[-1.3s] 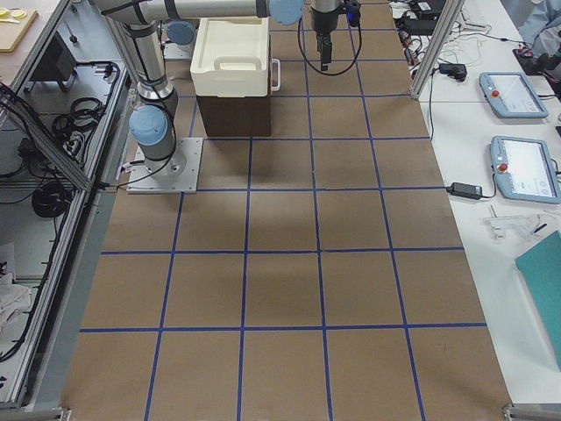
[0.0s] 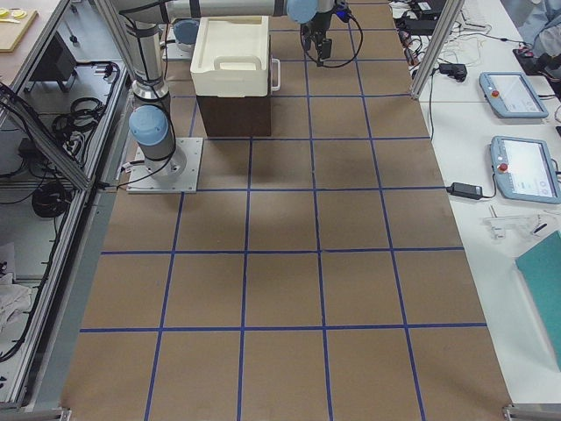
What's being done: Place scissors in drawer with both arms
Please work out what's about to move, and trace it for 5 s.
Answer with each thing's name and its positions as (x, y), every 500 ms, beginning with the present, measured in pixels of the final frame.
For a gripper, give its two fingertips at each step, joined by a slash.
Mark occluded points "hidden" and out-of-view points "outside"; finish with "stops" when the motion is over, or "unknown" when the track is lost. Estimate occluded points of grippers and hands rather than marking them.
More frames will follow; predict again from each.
right gripper: (320, 67)/(309, 58) (319, 68)/(304, 59) (319, 68)/(299, 61) (318, 69)/(295, 62) (316, 71)/(292, 65) (313, 73)/(288, 68) (308, 75)/(284, 70) (303, 77)/(280, 71) (298, 78)/(276, 72) stops

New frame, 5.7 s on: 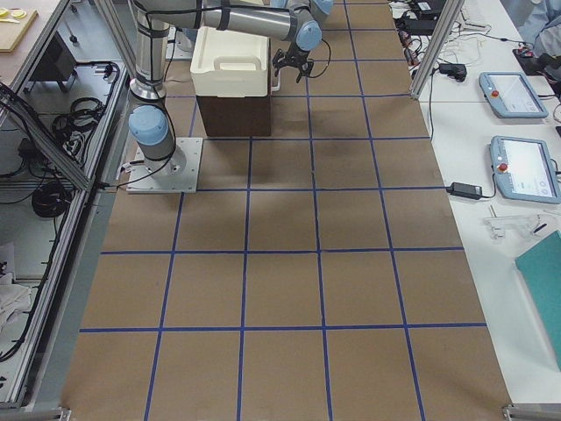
wooden drawer with white handle: (251, 79) (253, 79) (255, 78) (263, 77) (274, 78) (286, 79) (291, 80) stops
right gripper: (297, 82)/(276, 76) (300, 82)/(278, 77) (303, 82)/(281, 78) (312, 80)/(289, 78) (324, 78)/(301, 78) (336, 77)/(313, 78) (341, 78)/(318, 79) (343, 78)/(320, 78) (344, 77)/(322, 78) (344, 73)/(320, 72) (344, 68)/(317, 66)

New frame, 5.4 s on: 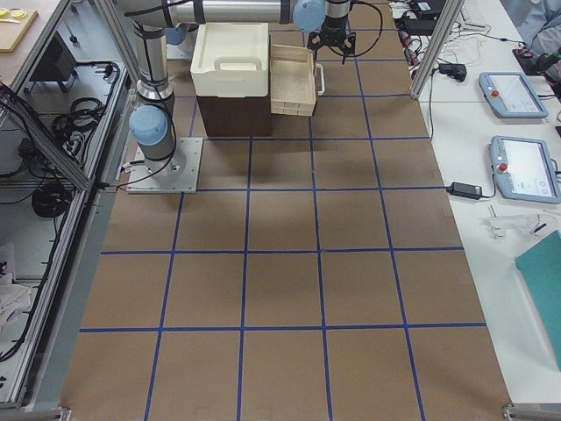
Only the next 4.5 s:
right gripper: (344, 64)/(316, 60) (343, 67)/(318, 60) (342, 71)/(320, 60) (342, 74)/(322, 60) (340, 76)/(323, 60) (338, 78)/(325, 61) (335, 77)/(326, 61) (333, 74)/(327, 61) (330, 71)/(328, 61) (327, 71)/(326, 61)
left gripper: outside outside outside (286, 62)/(293, 63) (284, 65)/(295, 66) (284, 58)/(302, 58) (285, 51)/(308, 49) outside outside outside

